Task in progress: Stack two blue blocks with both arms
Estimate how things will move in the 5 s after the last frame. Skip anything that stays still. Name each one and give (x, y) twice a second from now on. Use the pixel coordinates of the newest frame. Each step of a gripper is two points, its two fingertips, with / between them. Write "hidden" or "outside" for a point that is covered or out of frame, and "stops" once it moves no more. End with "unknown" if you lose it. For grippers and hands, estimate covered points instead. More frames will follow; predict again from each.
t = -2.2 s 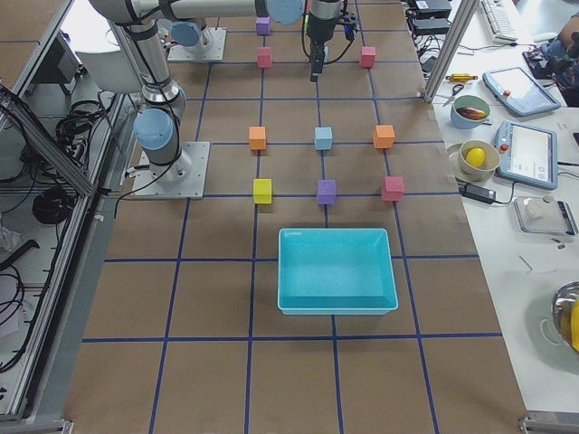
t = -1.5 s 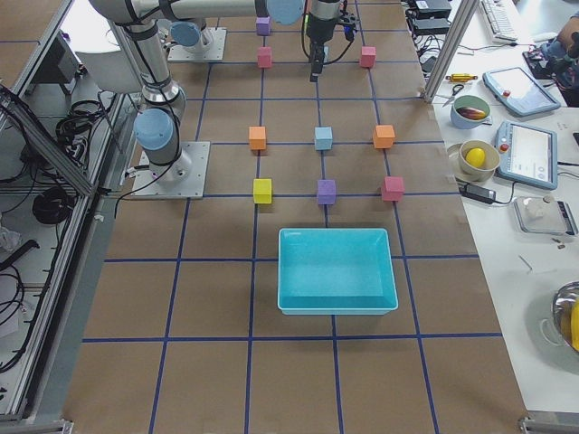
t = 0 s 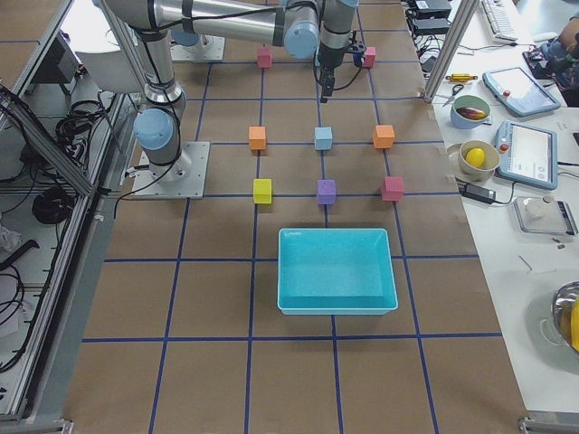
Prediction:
light blue block: (323, 138) (323, 138) (323, 138) (323, 138) (322, 136) (314, 119) (289, 92) (282, 91) (277, 91) (274, 92) (272, 93)
left gripper: (324, 102)/(324, 93) (323, 122)/(323, 112) (323, 140)/(323, 129) (323, 143)/(323, 132) (323, 142)/(322, 131) (314, 124)/(314, 114) (289, 96)/(290, 87) (282, 95)/(283, 86) (277, 96)/(278, 87) stops
right gripper: outside outside (317, 45)/(318, 38) (317, 50)/(318, 44) (317, 56)/(318, 48) (318, 58)/(318, 51) (318, 59)/(319, 51) (318, 59)/(319, 52) (319, 60)/(319, 52) (321, 56)/(322, 50) (322, 53)/(324, 47)

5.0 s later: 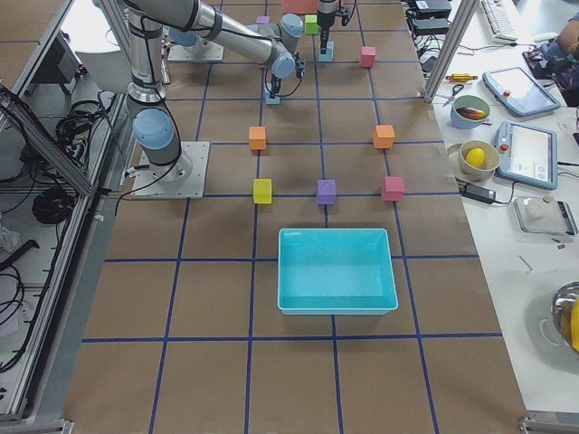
light blue block: (326, 52) (320, 47) (309, 52) (294, 63) (280, 73) (278, 75) (275, 78) stops
left gripper: (272, 98)/(273, 88) (280, 93)/(280, 84) (290, 91)/(291, 83) (302, 91)/(303, 83) (313, 91)/(313, 83) (312, 86)/(312, 78) (312, 82)/(312, 74) stops
right gripper: (323, 53)/(325, 47) (317, 50)/(319, 44) (305, 55)/(307, 49) (290, 66)/(292, 59) (277, 75)/(278, 68) (276, 77)/(277, 70) (275, 79)/(276, 71) (274, 80)/(275, 72) outside outside outside

